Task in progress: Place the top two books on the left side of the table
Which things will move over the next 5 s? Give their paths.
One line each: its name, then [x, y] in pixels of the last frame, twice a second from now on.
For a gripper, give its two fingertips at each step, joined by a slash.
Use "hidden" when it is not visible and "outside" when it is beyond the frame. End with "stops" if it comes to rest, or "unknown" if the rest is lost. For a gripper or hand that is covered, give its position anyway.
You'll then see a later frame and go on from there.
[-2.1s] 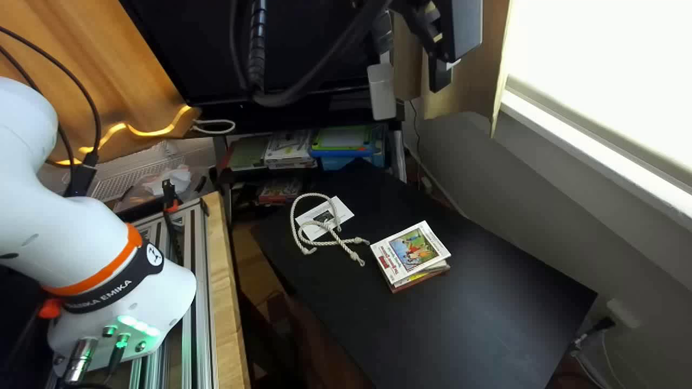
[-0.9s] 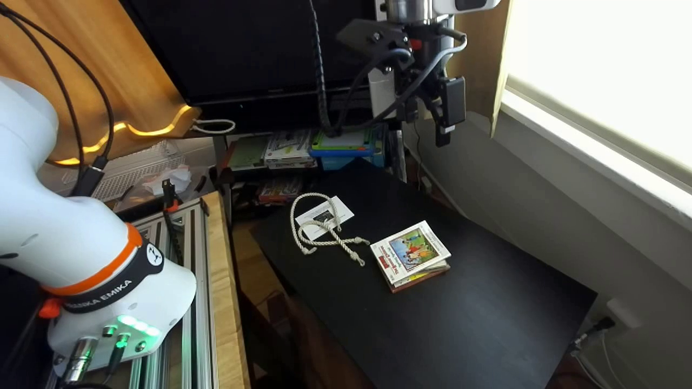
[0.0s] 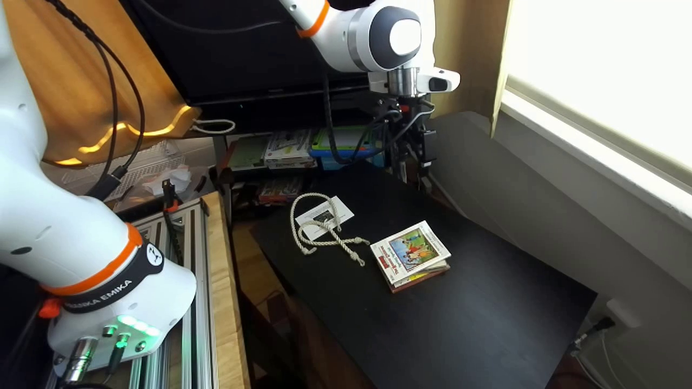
gripper: [425, 175]/[405, 161] [413, 174]/[393, 162] [381, 190]/[363, 183] [380, 203]/[363, 196] [383, 210]/[365, 203] [385, 226]/[367, 218] [388, 238]/[370, 231] [390, 243]/[373, 237] [391, 247]/[373, 242] stops

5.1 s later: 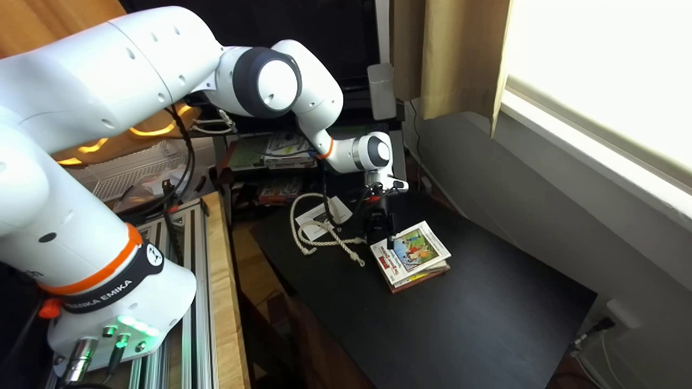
gripper: [392, 248]/[372, 247] [393, 246]/[374, 246] [390, 243]/[371, 244] [393, 249]/[374, 252] [393, 249]/[374, 253] [395, 251]/[375, 256] [393, 257]/[381, 260] [389, 260]/[385, 261] [389, 257]/[386, 257] [388, 255]/[385, 256] [388, 250]/[385, 250]

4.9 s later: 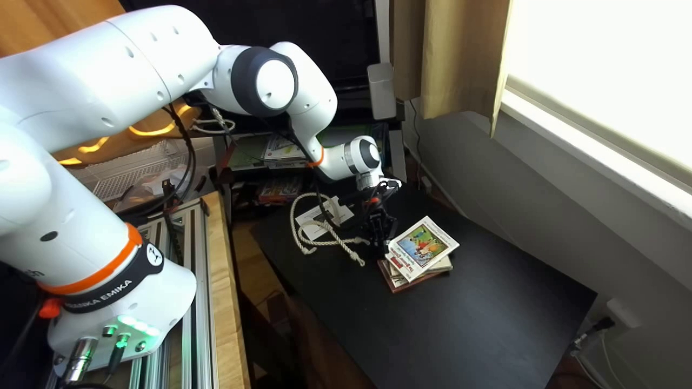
white book with colorful picture: [421, 249] [417, 234] [410, 224] [407, 223] stops
gripper: [388, 252]/[385, 252] [384, 237]/[381, 237] [378, 226]/[375, 226] [371, 218]/[368, 217] [368, 217]/[366, 216] [374, 217]/[360, 213] [378, 222]/[357, 219] [394, 233]/[372, 238] [396, 234]/[374, 239] [394, 238]/[372, 243] [395, 247]/[377, 251]

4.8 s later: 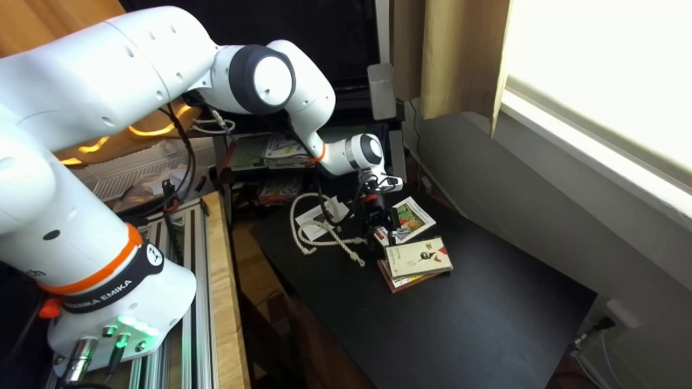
cream book: [418, 257] [418, 257] [418, 257] [419, 257] [421, 259] [424, 259] [427, 259] [430, 259] [428, 252] [421, 239] [409, 231]
gripper: [394, 244]/[374, 249] [397, 248]/[381, 251] [399, 247]/[383, 249] [399, 248]/[383, 250] [405, 253]/[389, 255] [405, 257]/[392, 259] [400, 263]/[396, 263] [400, 262]/[397, 262] [397, 252]/[394, 253] [394, 242]/[391, 243] [381, 227]/[378, 229]

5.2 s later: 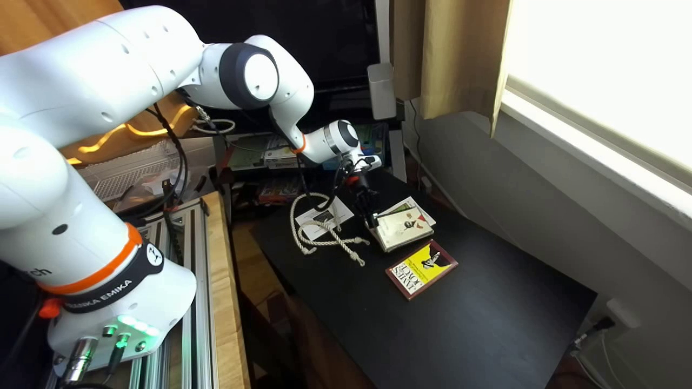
gripper: [378, 225]/[375, 226] [375, 221]/[373, 223] [379, 222]/[376, 224] [384, 220]/[381, 221] [383, 221]/[380, 222] [382, 222]/[378, 223] [386, 218]/[372, 220] [392, 213]/[375, 213] [394, 207]/[378, 204] [392, 198]/[378, 194] [404, 194]/[389, 187]

